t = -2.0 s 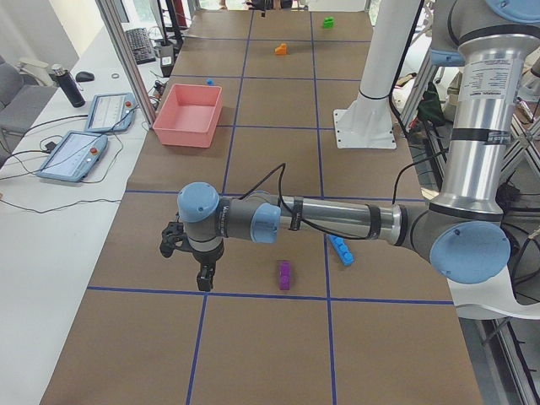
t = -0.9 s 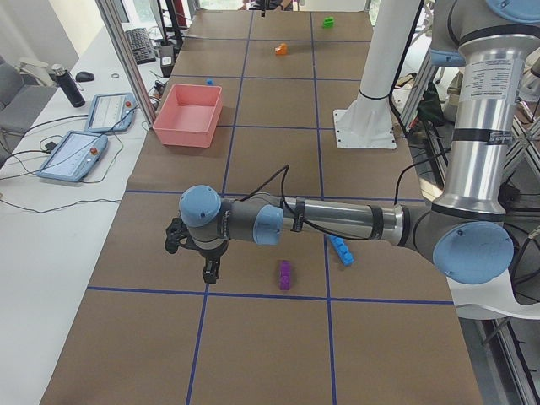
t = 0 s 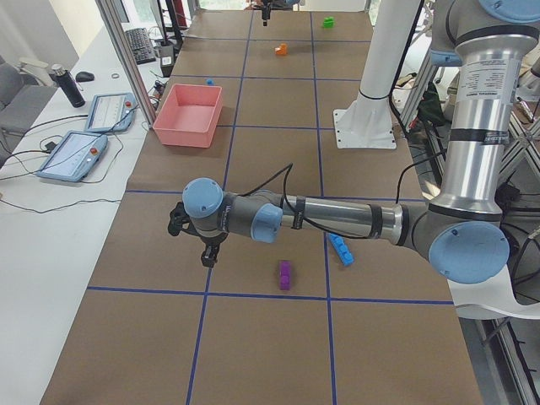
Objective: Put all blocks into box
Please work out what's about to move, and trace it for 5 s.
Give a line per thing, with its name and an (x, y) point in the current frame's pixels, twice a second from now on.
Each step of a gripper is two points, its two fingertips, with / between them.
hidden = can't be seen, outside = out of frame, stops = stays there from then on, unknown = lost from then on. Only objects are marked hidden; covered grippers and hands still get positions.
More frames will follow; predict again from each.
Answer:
long blue block: (341, 247) (341, 247) (341, 247) (341, 247) (341, 247) (341, 247) (331, 238) (314, 221) (297, 205) (266, 178) (227, 145)
robot's left gripper: (214, 262)/(223, 234) (235, 225)/(247, 202) (272, 214)/(288, 196) (310, 225)/(329, 212) (327, 241)/(347, 229) (329, 246)/(348, 235) (333, 247)/(345, 239) (334, 241)/(341, 237) (301, 212)/(307, 208) (258, 161)/(263, 158) (212, 123)/(217, 120)
robot's right gripper: (266, 27)/(269, 21) (268, 33)/(269, 27) (273, 33)/(274, 27) (280, 32)/(279, 25) (282, 31)/(281, 25) (289, 27)/(288, 21) (303, 23)/(301, 17) (317, 21)/(315, 15) (327, 22)/(324, 16) (332, 24)/(329, 18) (332, 25)/(330, 20)

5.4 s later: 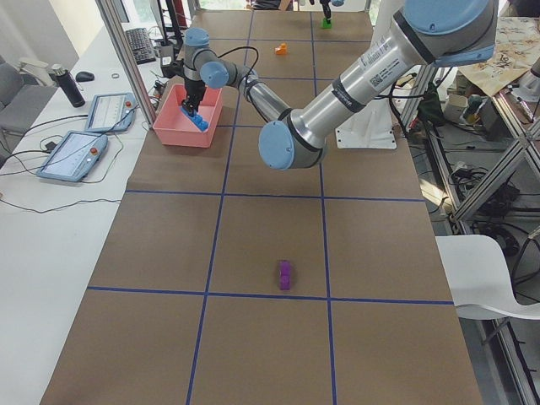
long blue block: (195, 118) (194, 122) (193, 127) stops
purple block: (284, 275) (284, 275) (284, 275) (284, 275) (284, 275) (284, 275) (284, 275) (284, 274) (283, 272) (273, 252) (243, 198)
green block: (326, 23) (295, 23) (264, 23) (234, 24) (217, 55) (200, 86) (197, 105) (197, 119) (197, 119) (197, 119) hidden
robot's left gripper: (188, 116)/(192, 112) (183, 109)/(186, 105) (181, 113)/(189, 102) (181, 124)/(193, 111) (193, 173)/(211, 162) (223, 227)/(245, 217) (268, 268)/(292, 259) (274, 277)/(299, 271) (274, 276)/(293, 271) (268, 254)/(277, 251) (231, 187)/(238, 182)
robot's right gripper: (329, 25)/(328, 23) (311, 24)/(310, 23) (280, 19)/(279, 17) (237, 27)/(238, 25) (205, 62)/(207, 60) (198, 90)/(202, 88) (196, 94)/(206, 89) (198, 78)/(208, 74) (204, 69)/(213, 66) (211, 64)/(219, 60) (238, 52)/(242, 48)

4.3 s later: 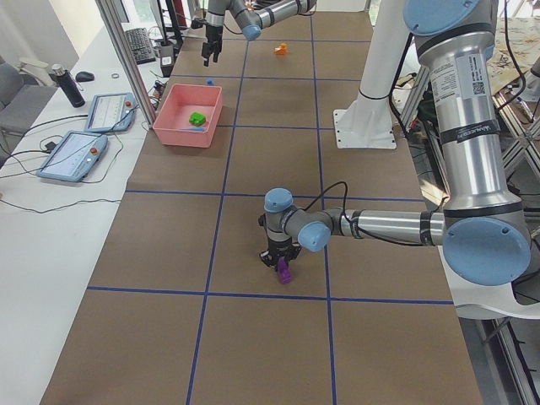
purple block: (283, 270) (253, 216) (223, 162) (200, 120) (190, 107) (186, 104) (184, 107) (183, 121) hidden hidden hidden
orange block: (281, 49) (281, 49) (281, 49) (281, 49) (281, 49) (280, 50) (269, 51) (235, 53) (212, 66) (194, 83) (191, 94)
robot's left gripper: (276, 270)/(285, 267) (243, 208)/(250, 204) (213, 154)/(218, 149) (195, 124)/(199, 119) (186, 112)/(189, 107) (179, 106)/(182, 100) (181, 108)/(184, 101) (181, 109)/(188, 95) (170, 128)/(181, 113) (163, 173)/(178, 155) (165, 193)/(181, 174)
robot's right gripper: (207, 68)/(215, 64) (227, 54)/(232, 50) (255, 51)/(258, 45) (272, 50)/(274, 44) (278, 55)/(280, 49) (282, 56)/(283, 51) (278, 56)/(278, 54) (236, 59)/(237, 56) (194, 72)/(198, 69) (189, 91)/(193, 88) (186, 86)/(194, 79)

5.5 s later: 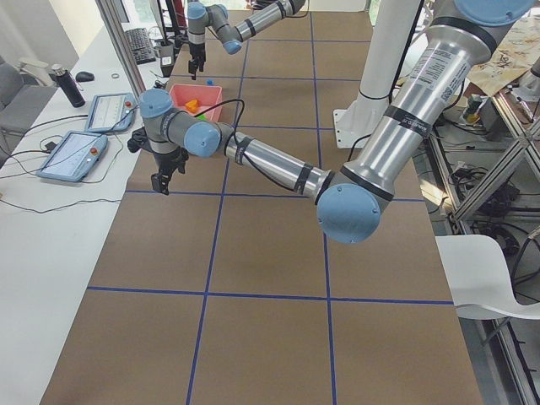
small blue block: (209, 83) (209, 83) (209, 83) (206, 86) (200, 92) (195, 97) (191, 103) (190, 108) (188, 113) stops
robot's left gripper: (166, 193)/(182, 174) (166, 192)/(181, 173) (166, 193)/(182, 174) (178, 206)/(192, 185) (202, 241)/(217, 217) (237, 260)/(249, 234) (247, 269)/(257, 242) (239, 266)/(249, 238) (235, 264)/(244, 236) (234, 266)/(243, 238) (241, 274)/(249, 246)
robot's right gripper: (195, 81)/(202, 73) (206, 88)/(212, 80) (212, 92)/(216, 86) (204, 77)/(206, 74) (191, 78)/(194, 75) (190, 95)/(195, 92) (200, 67)/(208, 60) (238, 31)/(241, 25) (264, 15)/(264, 8) (269, 8)/(270, 1) (272, 8)/(272, 2)

